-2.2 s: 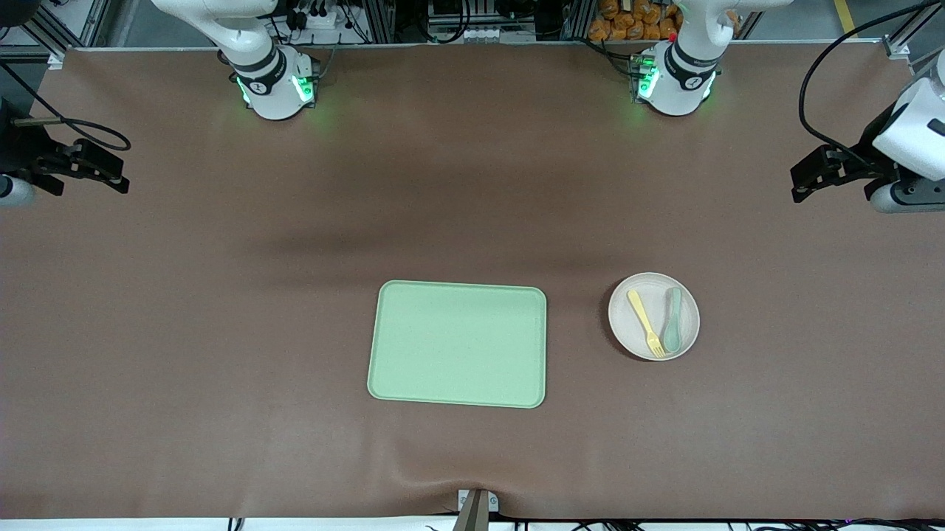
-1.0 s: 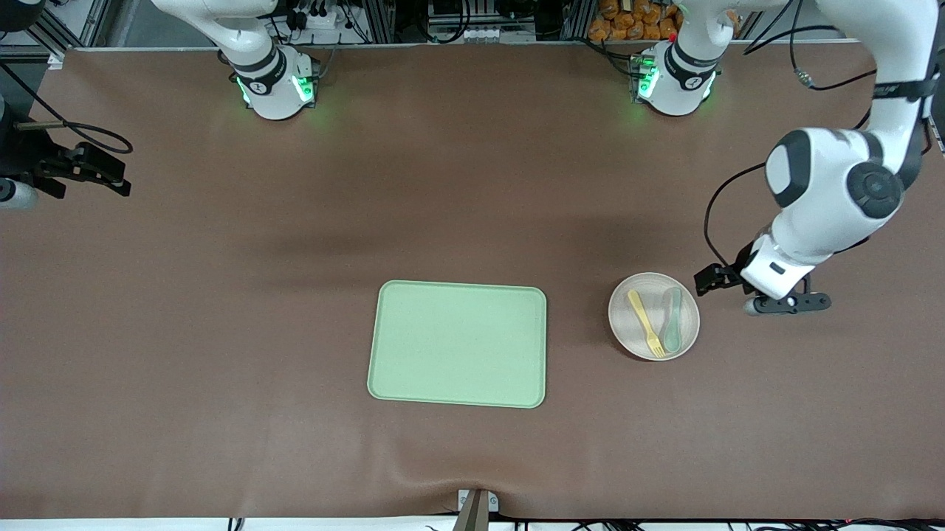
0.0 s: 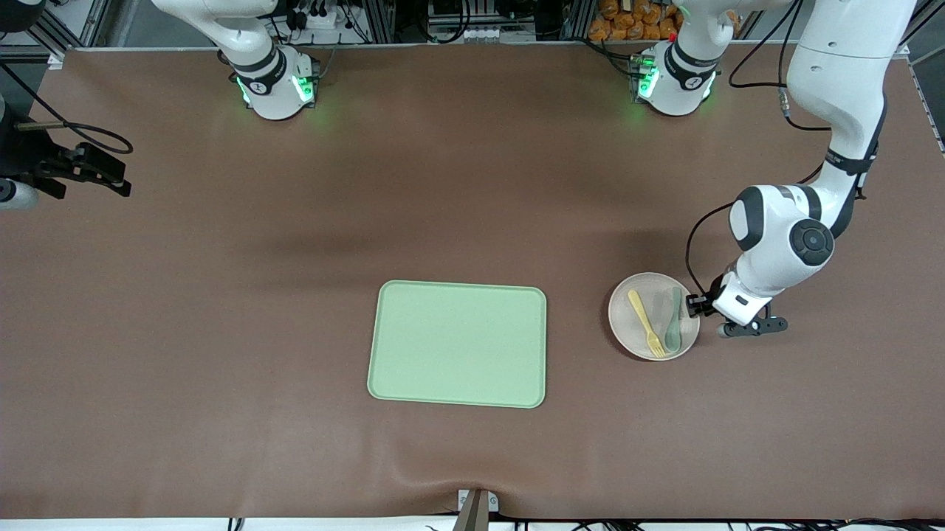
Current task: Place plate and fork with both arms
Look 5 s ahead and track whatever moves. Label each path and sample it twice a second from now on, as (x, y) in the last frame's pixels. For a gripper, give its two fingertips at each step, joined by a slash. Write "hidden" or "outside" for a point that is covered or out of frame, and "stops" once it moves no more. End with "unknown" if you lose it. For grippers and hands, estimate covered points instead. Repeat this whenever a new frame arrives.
beige round plate: (654, 316) (650, 320) (611, 323) (530, 322) (477, 328) (488, 348) stops
yellow fork: (645, 323) (642, 328) (604, 330) (525, 330) (473, 337) (482, 358) stops
pale green spoon: (673, 320) (670, 324) (632, 325) (554, 322) (502, 326) (510, 345) stops
robot's left gripper: (691, 314)/(705, 313) (693, 315)/(695, 315) (671, 328)/(672, 327) (589, 321)/(591, 320) (506, 309)/(508, 309) (528, 333)/(530, 332) (525, 340)/(555, 330) (602, 284)/(654, 268) (700, 217)/(766, 210) (731, 212)/(798, 207) (803, 194)/(871, 191)
robot's right gripper: (68, 194)/(128, 191) (68, 194)/(128, 191) (75, 203)/(134, 201) (86, 215)/(143, 212) (125, 237)/(180, 231) (200, 280)/(247, 272) (278, 313)/(322, 301) (375, 323)/(414, 302) (437, 338)/(473, 313) (457, 356)/(488, 328) (460, 359)/(489, 332)

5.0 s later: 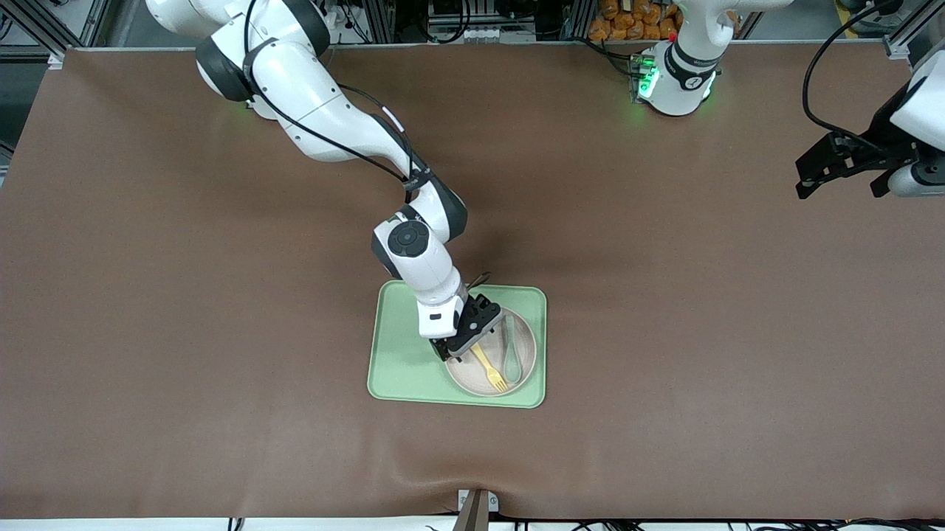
yellow fork: (484, 360) (484, 360) (484, 360) (487, 360) (491, 361) (484, 363) (451, 359) (411, 354) (405, 344) stops
robot's left gripper: (803, 194)/(871, 191) (801, 189)/(869, 186) (785, 186)/(853, 185) (786, 178)/(853, 178) (788, 177)/(856, 175) stops
robot's right gripper: (460, 359)/(489, 332) (462, 358)/(491, 332) (463, 359)/(492, 332) (470, 356)/(490, 338) (479, 353)/(485, 347) (471, 352)/(479, 347) (453, 346)/(462, 343) (410, 335)/(419, 335) (396, 332)/(414, 334) (324, 323)/(366, 328) (182, 279)/(232, 281)

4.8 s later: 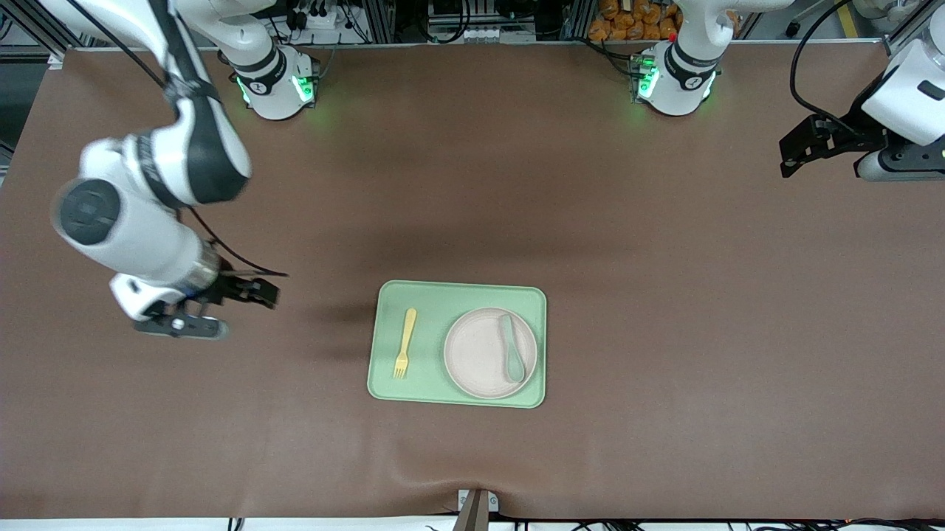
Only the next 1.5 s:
robot's left gripper: (786, 172)/(853, 171) (788, 162)/(857, 161) (791, 159)/(860, 158) (795, 157)/(864, 156)
robot's right gripper: (220, 299)/(268, 302) (103, 246)/(157, 243) (41, 194)/(97, 190) (50, 177)/(106, 176)

